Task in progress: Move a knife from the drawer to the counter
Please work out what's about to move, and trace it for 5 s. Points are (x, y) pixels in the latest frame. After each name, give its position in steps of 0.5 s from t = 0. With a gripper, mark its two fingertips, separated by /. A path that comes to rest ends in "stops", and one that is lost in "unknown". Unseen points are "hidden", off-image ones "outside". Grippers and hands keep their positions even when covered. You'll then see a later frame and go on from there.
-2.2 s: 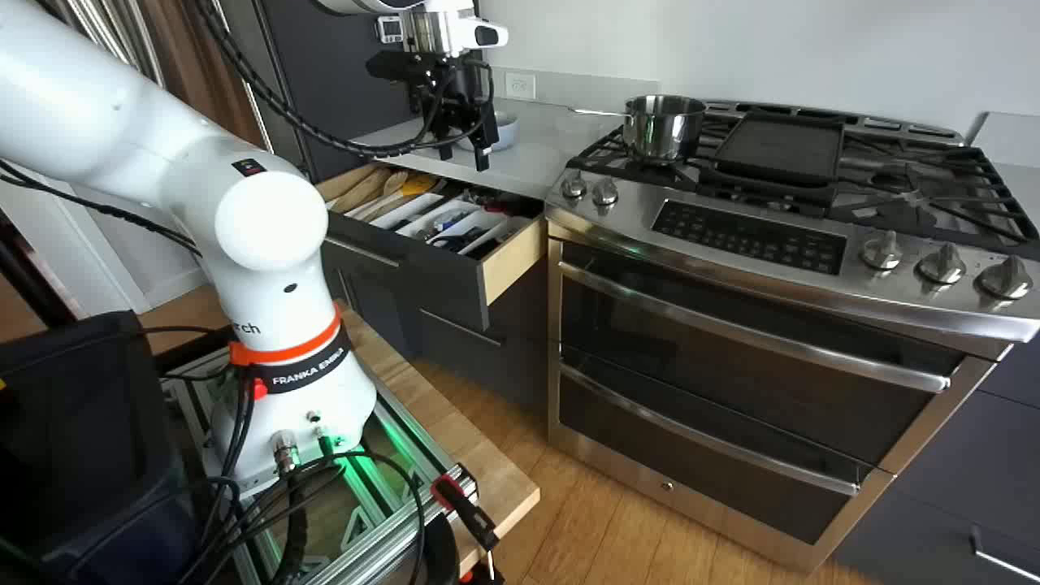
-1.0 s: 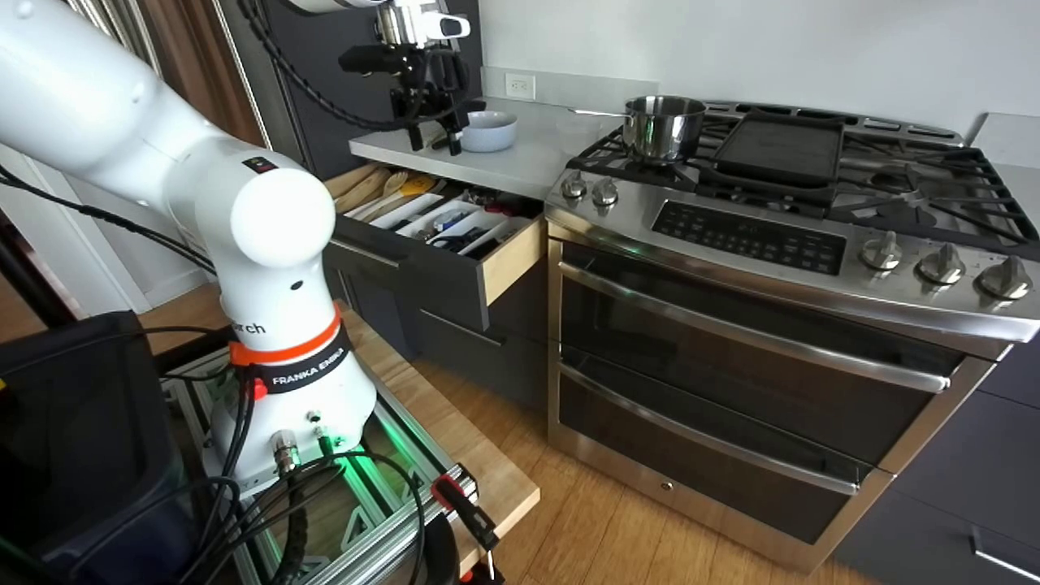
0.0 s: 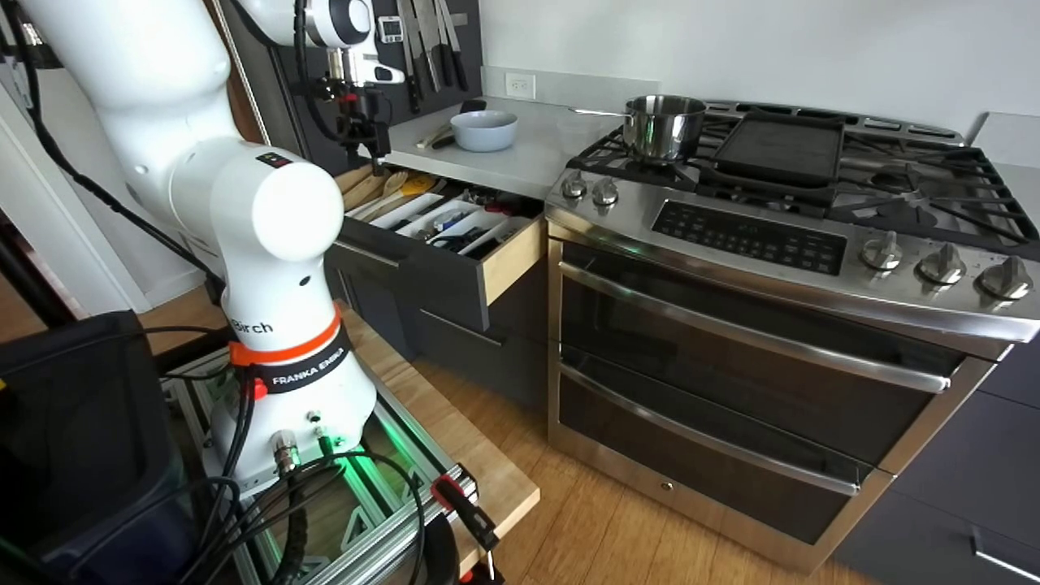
black-handled knife: (408, 219) (408, 219) (408, 219) (408, 219) (408, 219) (407, 220) (404, 220) (396, 217) (389, 213) (383, 208) (380, 200)
gripper: (380, 176)/(357, 170) (385, 198)/(362, 189) (387, 198)/(365, 189) (395, 211)/(374, 201) (399, 226)/(383, 217) (400, 229)/(388, 222) (403, 233)/(391, 228) (405, 233)/(395, 230) (401, 223)/(393, 220) (392, 208)/(384, 206) (389, 203)/(381, 202)

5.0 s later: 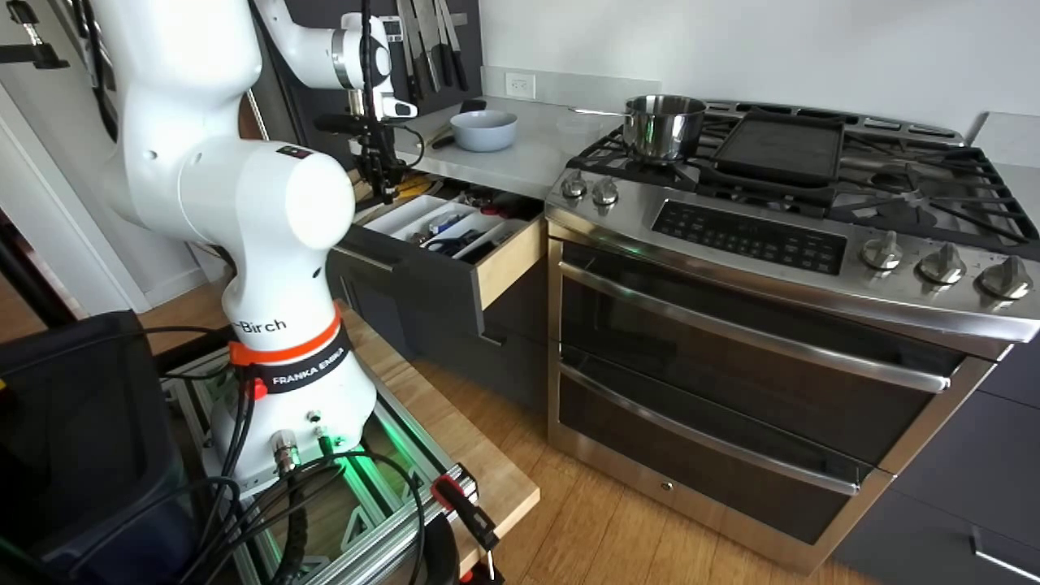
black-handled knife: (380, 200) (359, 188) (354, 161) (356, 155) (398, 129) (459, 118) (497, 122) (504, 126) (510, 134) (513, 140) (521, 151)
gripper: (389, 203)/(381, 202) (368, 191)/(356, 189) (366, 165)/(353, 164) (369, 157)/(356, 156) (407, 133)/(396, 131) (471, 116)/(461, 114) (518, 126)/(507, 126) (518, 125)/(508, 125) (522, 137)/(512, 137) (522, 140)/(511, 140) (533, 155)/(523, 155)

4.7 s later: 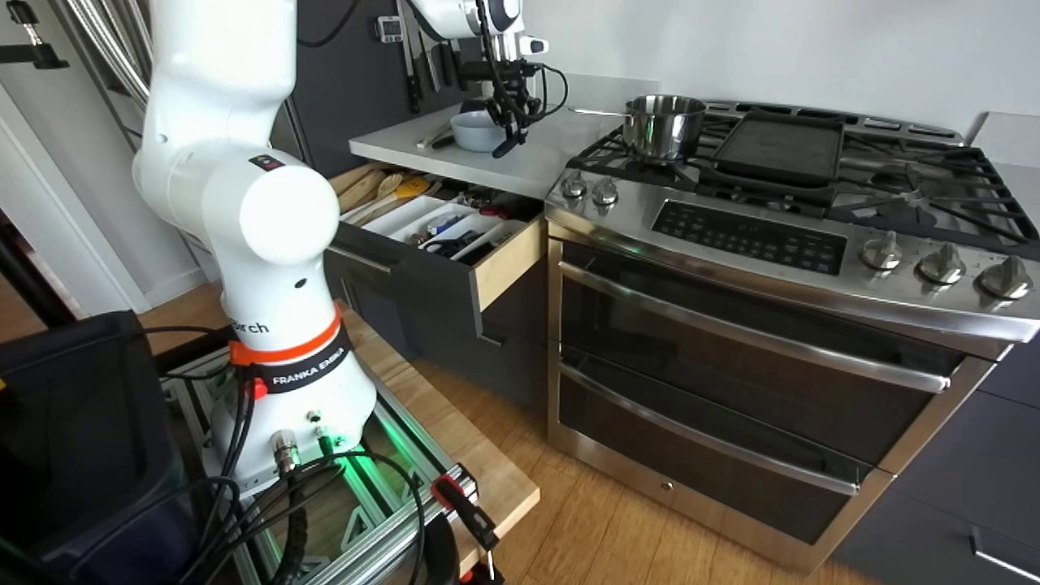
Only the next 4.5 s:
black-handled knife: (514, 141) (524, 156) stops
gripper: (523, 143)/(513, 143) (536, 159)/(526, 159) (536, 160)/(527, 161) (534, 161)/(524, 161) (533, 161)/(524, 161) (534, 160)/(523, 161) (536, 159)/(522, 159) (545, 129)/(515, 132) (525, 79)/(491, 79) (492, 48)/(456, 50)

